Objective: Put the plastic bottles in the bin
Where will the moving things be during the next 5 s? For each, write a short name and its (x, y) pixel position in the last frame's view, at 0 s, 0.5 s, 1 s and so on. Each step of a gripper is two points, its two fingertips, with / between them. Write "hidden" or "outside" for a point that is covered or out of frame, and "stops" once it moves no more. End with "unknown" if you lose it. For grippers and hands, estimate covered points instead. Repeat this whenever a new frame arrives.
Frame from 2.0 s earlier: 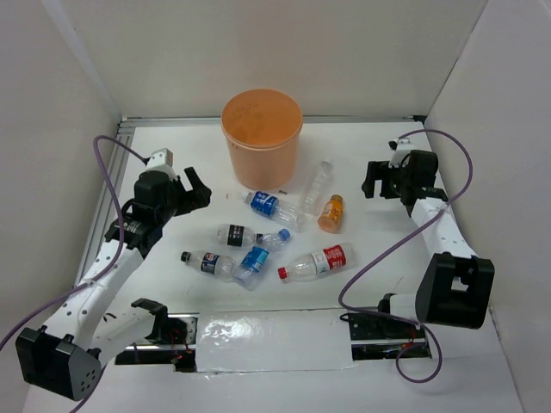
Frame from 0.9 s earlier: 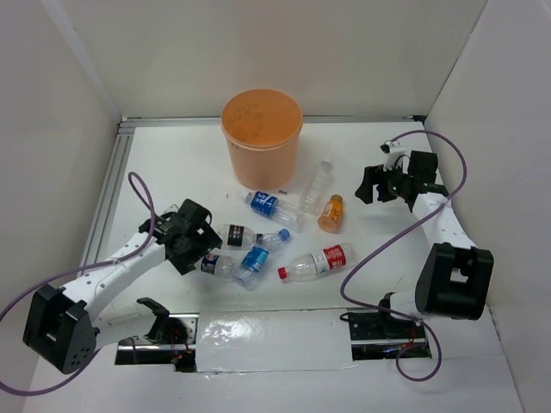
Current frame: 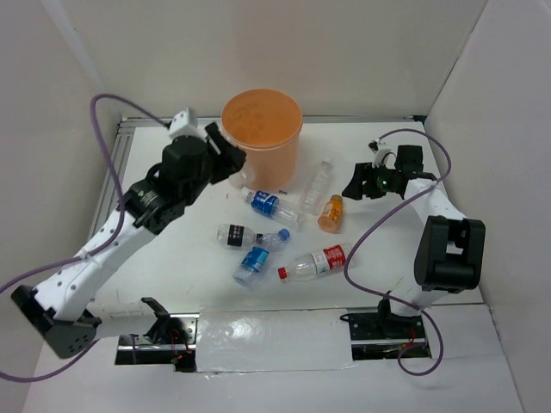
small black-capped bottle with dark blue label: (223, 168) (254, 106) hidden hidden hidden hidden hidden hidden hidden hidden hidden
small bottle with black label: (238, 236) (238, 236) (238, 236) (238, 236) (238, 236) (238, 237) (239, 236) (254, 147) (262, 135) hidden hidden
clear unlabelled bottle: (316, 188) (316, 188) (316, 188) (327, 170) (317, 98) (264, 107) (255, 131) (255, 131) hidden (252, 130) (252, 130)
small orange bottle: (331, 213) (331, 213) (331, 213) (334, 214) (343, 214) (343, 214) (343, 214) (343, 214) (343, 214) (342, 216) (337, 194)
blue-capped bottle with blue label: (259, 257) (259, 257) (259, 257) (259, 257) (259, 257) (259, 262) (259, 275) stops
robot's left gripper: (227, 161)/(245, 152) (244, 98)/(267, 92) (246, 118)/(277, 116) (212, 230)/(239, 221) (222, 245)/(242, 225) (226, 246)/(245, 226) (233, 240)/(243, 231) (245, 129)/(259, 122) (245, 113)/(274, 106) (231, 159)/(261, 167) (248, 249)/(270, 264)
robot's right gripper: (342, 194)/(358, 191) (329, 186)/(345, 186) (310, 177)/(329, 181) (328, 169)/(344, 173) (304, 80)/(319, 68) (262, 107)/(280, 92) (325, 124)/(342, 108) (343, 214)/(355, 193) (355, 222)/(359, 193) (345, 230)/(338, 203) (342, 224)/(336, 206)

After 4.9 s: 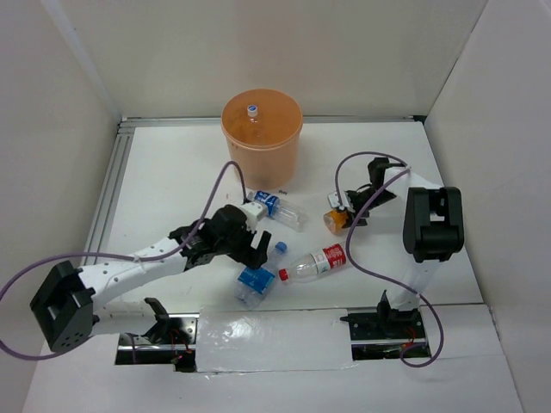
small orange bottle: (342, 218) (317, 96) (272, 129) hidden hidden hidden hidden hidden hidden hidden hidden
blue-capped bottle with blue label: (259, 275) (259, 275) (253, 273) (271, 208) (270, 127) (256, 98) (264, 123) (269, 138) (269, 138) hidden hidden
red-capped bottle with red label: (318, 262) (318, 262) (318, 262) (318, 262) (318, 262) (318, 262) (317, 261) (306, 214) (285, 113) (253, 123) (254, 131)
robot's left gripper: (243, 244)/(266, 259) (254, 255)/(274, 271) (250, 262)/(270, 275) (269, 210)/(291, 225) (261, 116)/(288, 119) (243, 91)/(270, 87) (258, 119)/(288, 125) (234, 217)/(255, 235) (242, 212)/(262, 231) (235, 215)/(258, 228) (212, 220)/(238, 218)
robot's right gripper: (343, 227)/(336, 210) (318, 115)/(323, 90) (257, 113)/(265, 86) (337, 100)/(339, 96) (341, 243)/(335, 213) (332, 268)/(321, 238) (323, 274)/(314, 247) (327, 231)/(327, 218) (296, 122)/(299, 106) (269, 114)/(277, 87) (306, 206)/(316, 183)

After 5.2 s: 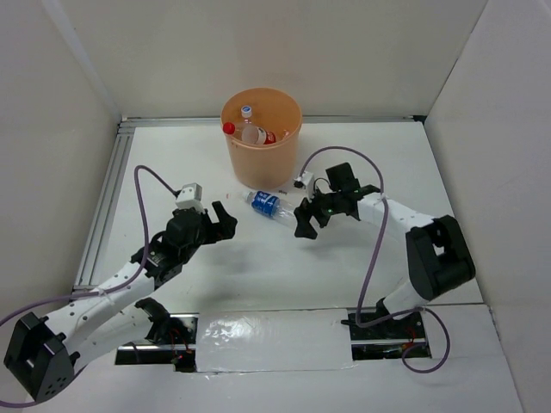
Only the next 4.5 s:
white-capped bottle with blue label: (275, 208) (263, 201) (257, 203) (254, 207) (252, 209) (248, 211) (244, 202) (244, 143) (261, 101) (269, 114)
robot's left gripper: (209, 223)/(235, 219) (205, 226)/(230, 221) (206, 227)/(231, 223) (219, 211)/(243, 225) (214, 206)/(239, 213) (199, 214)/(225, 219) (186, 216)/(213, 217) (175, 208)/(202, 207) (187, 215)/(213, 216) (204, 211)/(230, 213)
robot's right gripper: (295, 234)/(306, 214) (286, 223)/(299, 204) (283, 226)/(290, 201) (281, 235)/(281, 209) (274, 224)/(278, 198) (256, 226)/(264, 205) (260, 222)/(261, 206) (261, 154)/(265, 132) (269, 129)/(279, 103) (317, 104)/(344, 87)

